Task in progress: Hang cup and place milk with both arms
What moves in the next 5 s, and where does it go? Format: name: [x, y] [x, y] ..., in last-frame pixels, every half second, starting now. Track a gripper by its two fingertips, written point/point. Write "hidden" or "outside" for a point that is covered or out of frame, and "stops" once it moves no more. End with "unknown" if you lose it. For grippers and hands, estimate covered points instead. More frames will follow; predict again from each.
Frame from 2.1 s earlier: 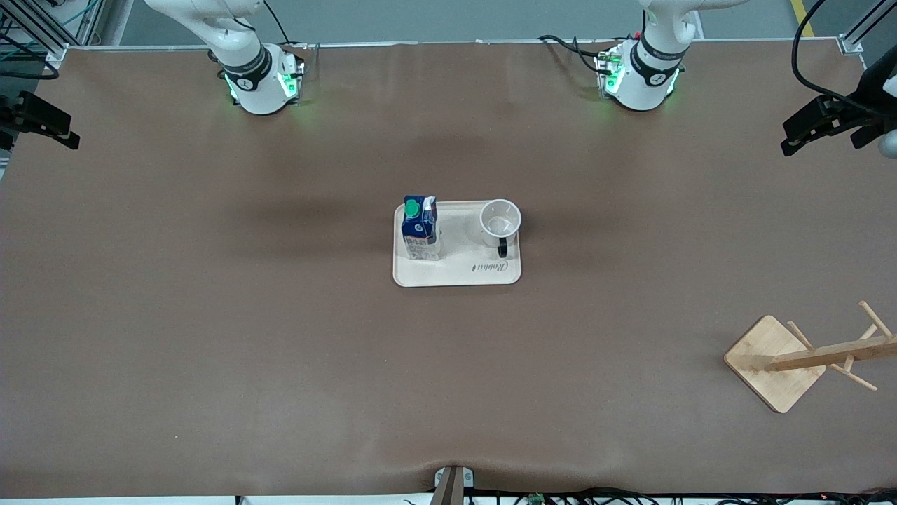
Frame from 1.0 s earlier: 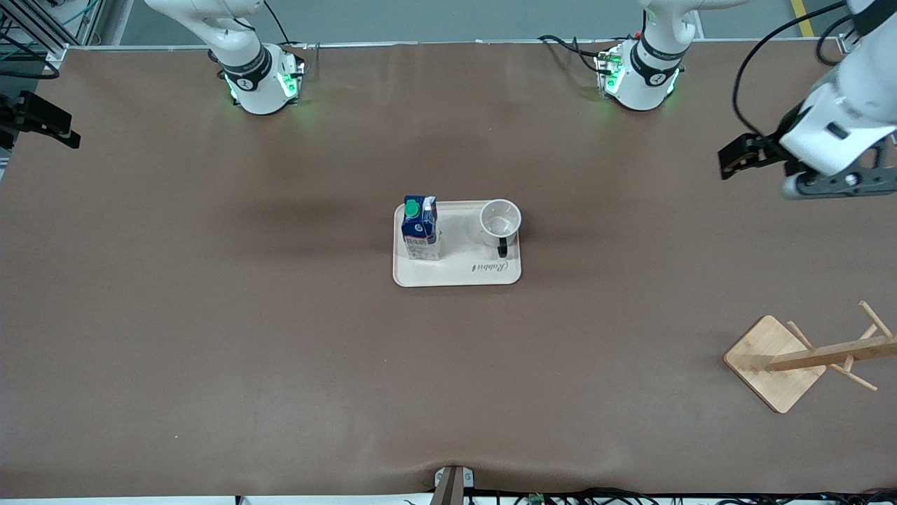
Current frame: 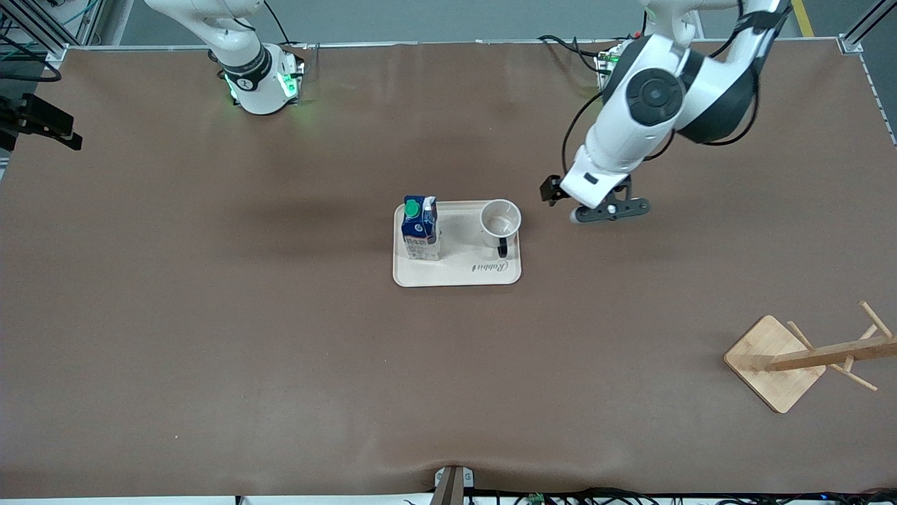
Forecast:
white smiley mug with black handle: [500, 224] [500, 224] [500, 224] [499, 228] [496, 236] [559, 250] [650, 258] [737, 261] [801, 257] [826, 263] [850, 269]
robot's left gripper: [551, 201]/[592, 196] [514, 212]/[547, 205] [500, 213]/[526, 208] [507, 217]/[516, 216] [512, 230]/[514, 230] [584, 246]/[586, 245] [675, 253]/[678, 253] [761, 258]/[764, 258] [831, 262]/[835, 263] [868, 274]/[871, 275] [890, 279]/[893, 280]
robot's right gripper: [16, 145]/[78, 144] [41, 156]/[101, 153] [59, 161]/[116, 157] [130, 193]/[180, 189] [179, 207]/[226, 206] [308, 209]/[354, 210] [370, 213]/[414, 212] [391, 203]/[434, 204] [399, 206]/[440, 207] [398, 206]/[440, 207] [403, 212]/[433, 213]

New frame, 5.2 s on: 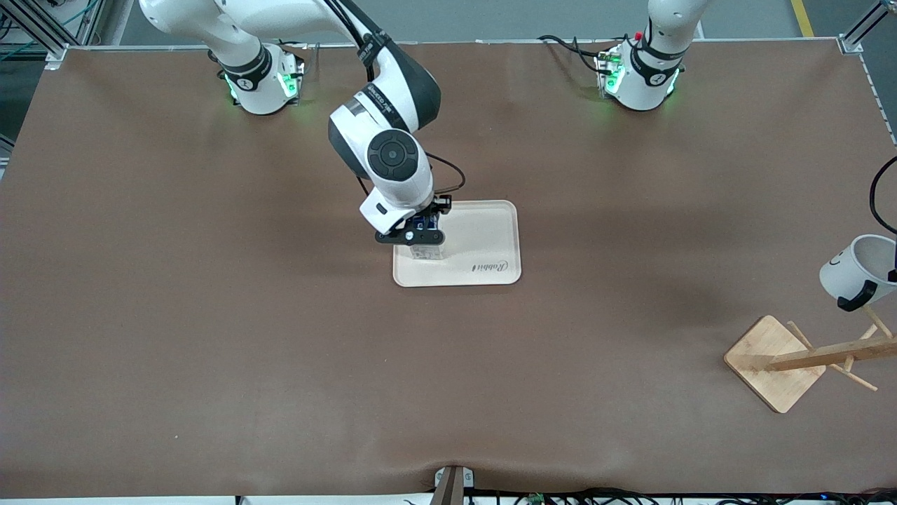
blue and white milk carton: [425, 229] [422, 230] [365, 239] [260, 248] [190, 251] [180, 248] [186, 245] [189, 242] stops
white smiley mug with black handle: [859, 271] [866, 278] [837, 325] [840, 321] stops
robot's left gripper: [894, 279]/outside outside outside [869, 276]/outside [849, 251]/outside [825, 234]/[884, 228] [802, 211]/[868, 206] [790, 177]/[854, 171] [779, 172]/[841, 168] [776, 177]/[837, 173] [777, 179]/[837, 175]
robot's right gripper: [409, 213]/[431, 213] [408, 210]/[430, 211] [342, 215]/[366, 219] [231, 235]/[256, 239] [146, 237]/[170, 238] [141, 237]/[162, 235] [155, 233]/[176, 231] [156, 232]/[178, 230] [157, 230]/[183, 227] [152, 228]/[188, 225] [150, 227]/[188, 223]

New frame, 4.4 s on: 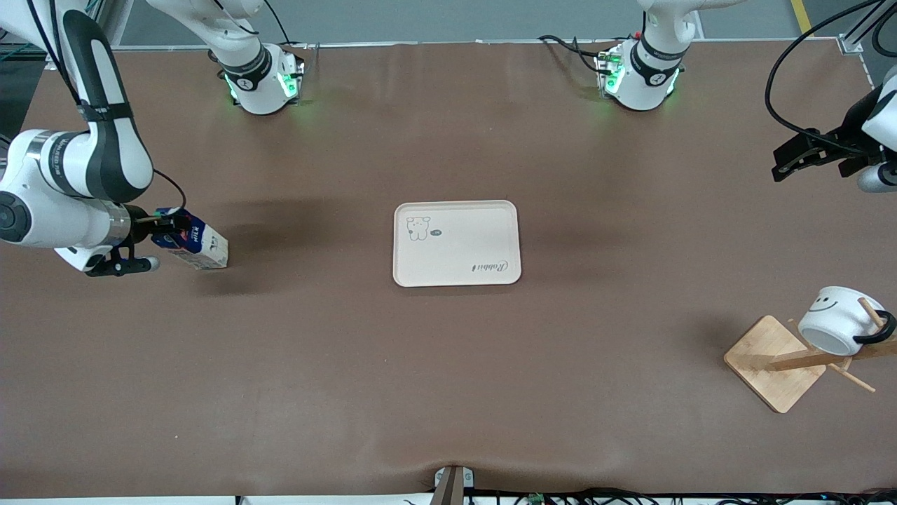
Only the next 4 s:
robot's right gripper: [155, 228]/[186, 225] [150, 228]/[189, 224] [133, 231]/[173, 227] [83, 239]/[131, 232] [26, 190]/[84, 187] [23, 128]/[81, 131] [39, 123]/[99, 125] stops

